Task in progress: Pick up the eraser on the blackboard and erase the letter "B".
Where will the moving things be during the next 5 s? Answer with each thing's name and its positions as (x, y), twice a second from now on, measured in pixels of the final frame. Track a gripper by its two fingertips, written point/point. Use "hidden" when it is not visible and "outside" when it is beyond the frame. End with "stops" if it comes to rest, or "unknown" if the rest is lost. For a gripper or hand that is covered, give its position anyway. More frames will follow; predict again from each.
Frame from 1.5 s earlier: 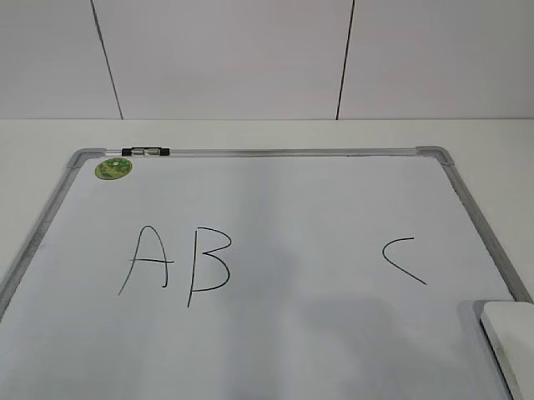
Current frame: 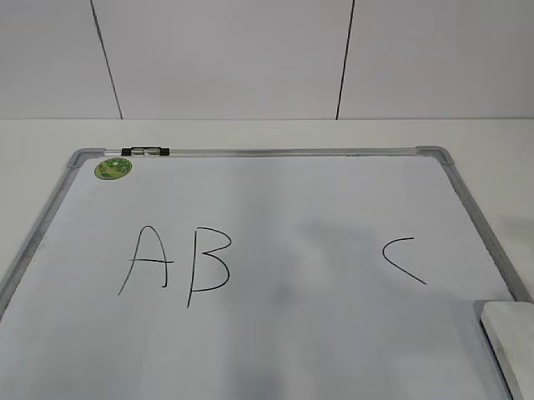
robot's left gripper: outside outside outside (5, 217)/(31, 219) (28, 243)/(49, 245) (33, 236)/(54, 238) (39, 240)/(54, 241) (50, 240)/(52, 240) stops

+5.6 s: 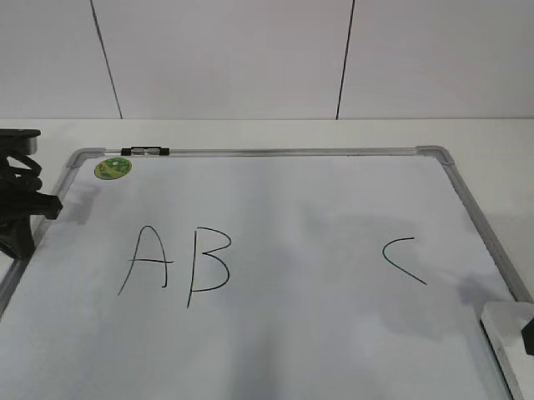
white board eraser: (529, 357) (529, 357) (529, 357) (527, 355) (489, 315) (451, 275) (413, 235) (323, 240) (252, 244) (241, 248) (230, 251)
robot's right gripper: (532, 348)/outside (509, 371)/outside (507, 384)/outside (512, 387)/outside (513, 380)/outside (510, 326)/outside (393, 242)/(440, 238) (277, 224)/(318, 217) (222, 251)/(262, 241) (211, 261)/(250, 248) (197, 267)/(237, 252)

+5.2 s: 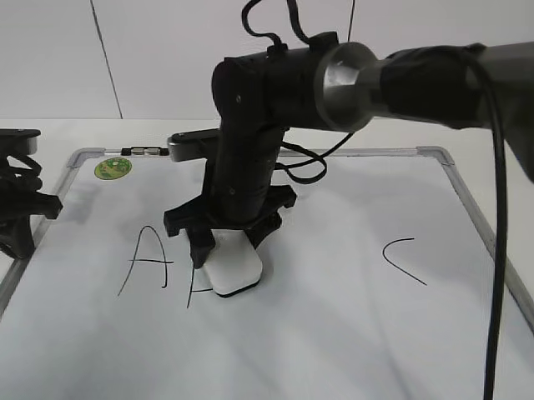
white board eraser: (227, 252) (235, 244) (225, 253) (221, 257) (219, 260) (234, 250) (251, 239) (242, 246) (220, 264) (232, 255) (273, 219)
robot's right gripper: (205, 260)/(245, 247) (218, 250)/(258, 242) (202, 264)/(242, 249) (192, 266)/(233, 250) (193, 269)/(234, 253) (192, 272)/(233, 254) (237, 242)/(275, 230) (216, 257)/(255, 241) (192, 274)/(234, 257) (207, 264)/(247, 248) (253, 229)/(290, 216)

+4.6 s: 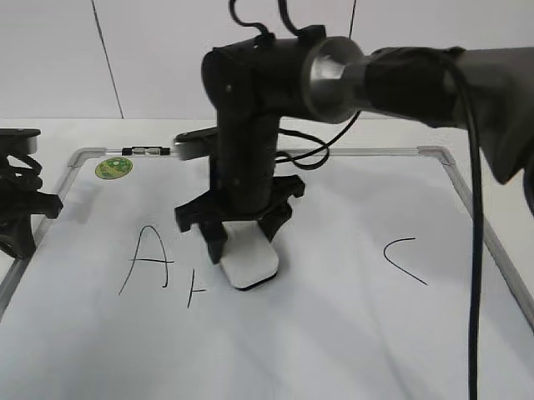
white board eraser: (242, 247) (275, 217) (258, 234) (242, 250) (237, 264) (238, 277) (239, 289) (246, 272) (242, 267) (233, 282) (226, 311)
robot's right gripper: (217, 256)/(256, 242) (252, 222)/(289, 208) (227, 202)/(266, 182) (218, 252)/(254, 227) (222, 302)/(256, 275) (215, 315)/(248, 286) (210, 339)/(245, 303) (235, 278)/(267, 250) (217, 287)/(253, 261) (212, 292)/(248, 266) (205, 329)/(245, 299)

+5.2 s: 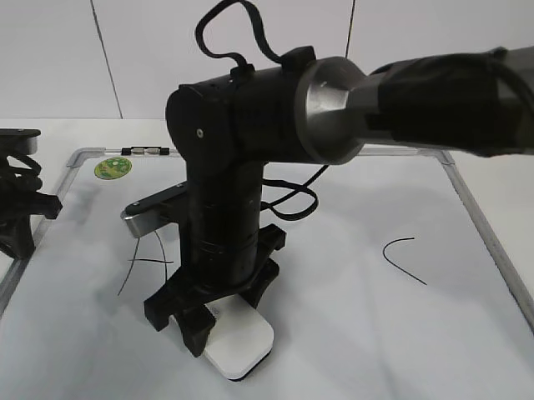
white board eraser: (224, 327) (265, 284) (260, 280) (240, 291) (265, 272) (318, 233) (371, 194) (437, 198) (476, 201) (472, 202) (474, 214)
robot's right gripper: (196, 347)/(237, 314) (240, 299)/(278, 277) (239, 282)/(277, 263) (195, 321)/(237, 295) (242, 279)/(280, 261) (261, 258)/(299, 244) (342, 190)/(381, 188) (421, 197)/(461, 200) (450, 199)/(490, 201) (449, 202)/(488, 204) (450, 213)/(490, 215)

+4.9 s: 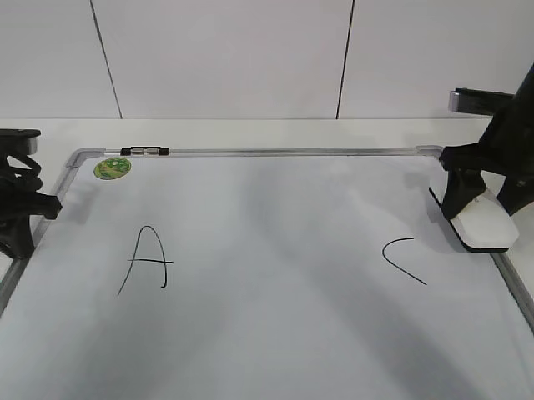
white board eraser: (474, 212) (473, 219) (468, 226) stops
robot's left gripper: (49, 242)/(51, 243) (49, 242)/(51, 243) (48, 243)/(51, 243) (48, 243)/(51, 243) (48, 242)/(52, 242) (38, 215)/(63, 217) (16, 183)/(44, 185) outside outside outside outside
robot's right gripper: (450, 213)/(490, 215) (450, 220)/(490, 222) (449, 220)/(491, 223) (445, 219)/(495, 222) (442, 151)/(487, 157) (463, 105)/(511, 112) (509, 46)/outside outside outside outside outside

